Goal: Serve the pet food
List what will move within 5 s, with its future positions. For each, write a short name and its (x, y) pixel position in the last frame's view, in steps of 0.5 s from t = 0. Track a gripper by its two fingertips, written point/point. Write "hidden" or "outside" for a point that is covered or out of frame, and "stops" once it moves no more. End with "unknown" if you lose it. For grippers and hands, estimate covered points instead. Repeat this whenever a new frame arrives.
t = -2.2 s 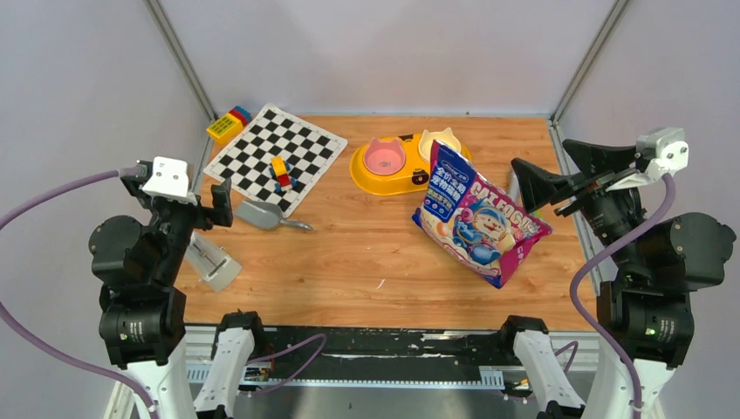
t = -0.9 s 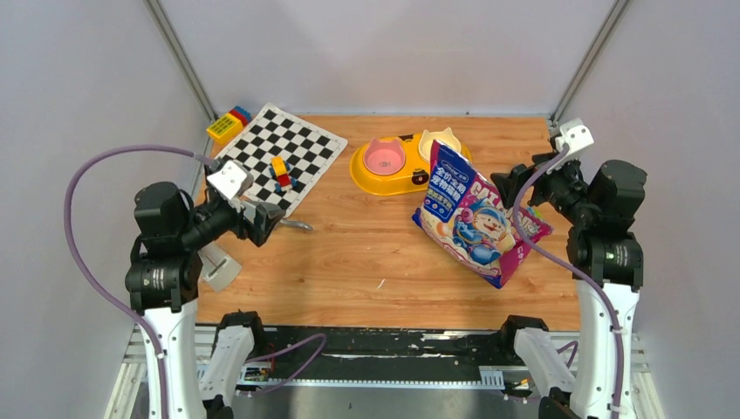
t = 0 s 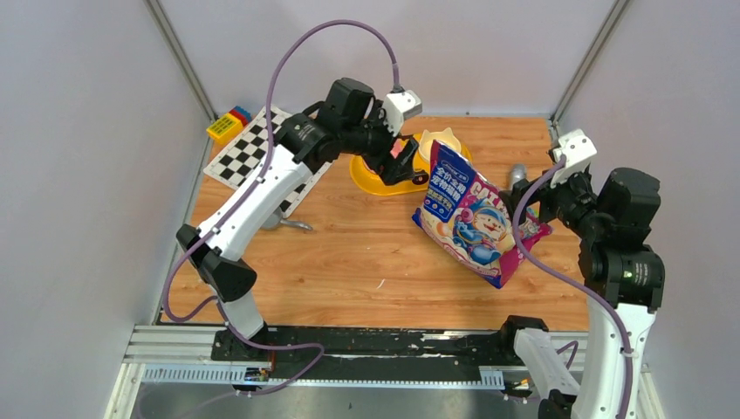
colorful pet food bag: (476, 216) (476, 216) (476, 216) (476, 216) (476, 216) (472, 217) (452, 220) (439, 218) stops
robot's left gripper: (394, 150)/(414, 175) (420, 169)/(439, 185) (441, 181)/(458, 197) (432, 183)/(451, 194) (430, 183)/(448, 193) (430, 183)/(449, 193) (426, 178)/(445, 187) (405, 157)/(423, 171) (422, 176)/(430, 181) (434, 194)/(444, 198) (435, 182)/(443, 185)
robot's right gripper: (501, 191)/(541, 171) (489, 213)/(522, 193) (492, 213)/(524, 192) (506, 230)/(529, 215) (516, 230)/(541, 216) (525, 223)/(526, 222) (473, 232)/(474, 231) (438, 229)/(453, 200) (455, 191)/(481, 168) (468, 188)/(495, 177) (468, 191)/(495, 178)

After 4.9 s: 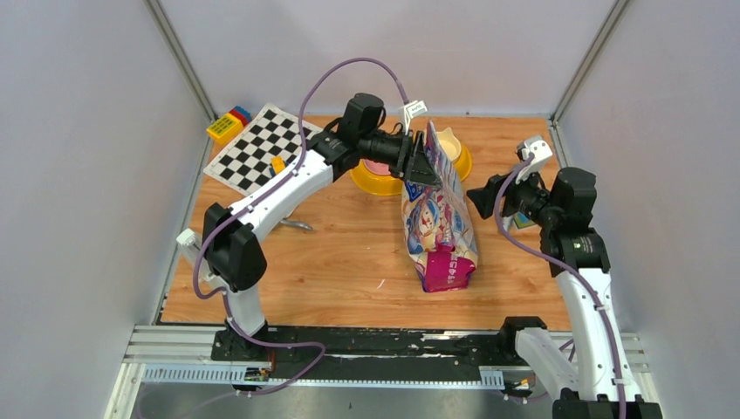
robot's right gripper: (468, 191)/(495, 178) (472, 191)/(499, 178) (471, 191)/(498, 179) (471, 192)/(497, 179) (464, 192)/(488, 180) (452, 167)/(469, 160) (432, 187)/(448, 177) (435, 189)/(450, 181) (437, 191)/(445, 186) stops

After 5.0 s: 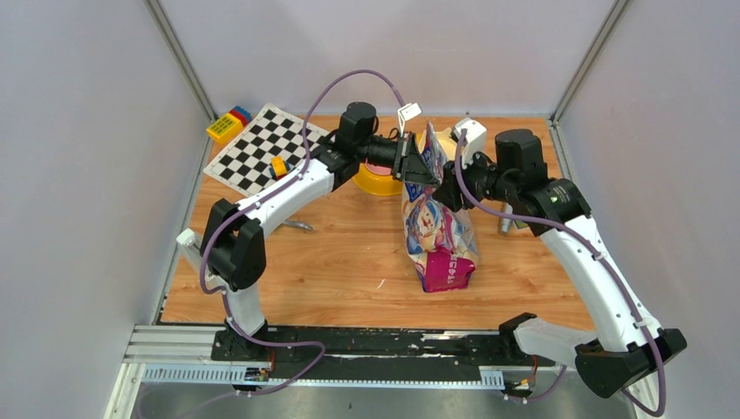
robot's right gripper: (435, 194)/(445, 186) (441, 193)/(451, 185) (442, 195)/(455, 184) (442, 196)/(457, 184) (445, 195)/(459, 183) (448, 193)/(463, 182) (442, 200)/(456, 189) (445, 196)/(457, 187) (450, 195)/(462, 186) (447, 195)/(459, 186) (443, 193)/(460, 181)

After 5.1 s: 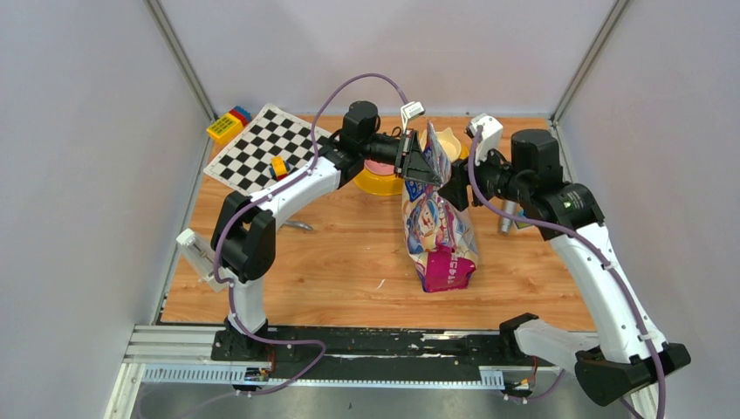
robot's right gripper: (440, 191)/(458, 179) (439, 188)/(457, 177) (444, 182)/(459, 173) (439, 185)/(454, 174) (436, 190)/(451, 179) (440, 190)/(452, 181) (447, 186)/(453, 181) (447, 186)/(449, 184) (456, 183)/(457, 183) (455, 185)/(456, 184) (442, 183)/(443, 182)

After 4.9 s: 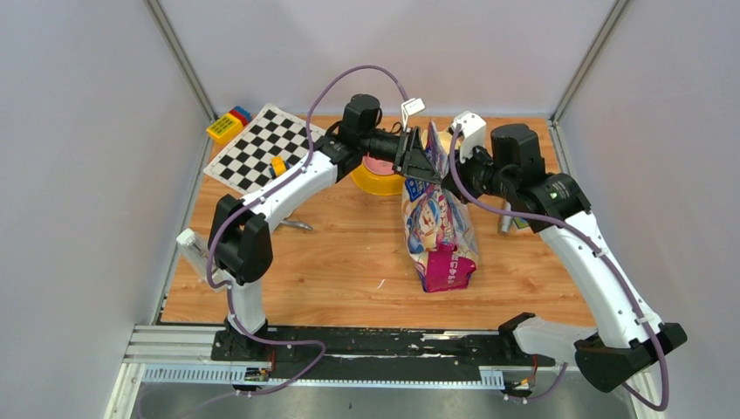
robot's right gripper: (443, 183)/(444, 182) (444, 182)/(445, 182) (446, 183)/(447, 182) (462, 176)/(463, 176) (443, 178)/(456, 170) (442, 182)/(453, 176) (446, 182)/(455, 177) (449, 182)/(451, 181) stops

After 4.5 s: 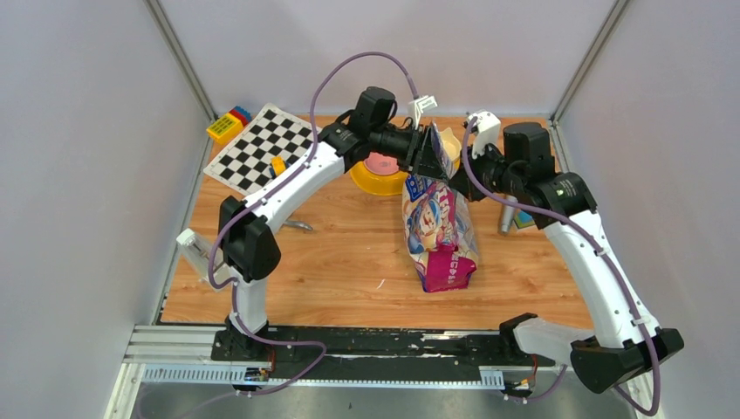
robot's left gripper: (442, 178)/(449, 180) (442, 179)/(449, 181) (445, 178)/(449, 179) (448, 179)/(448, 179) (447, 181)/(447, 181) (444, 180)/(444, 180) (436, 174)/(436, 174) (433, 172)/(434, 173) (410, 134)/(427, 144) (413, 138)/(436, 153) (413, 146)/(434, 164)

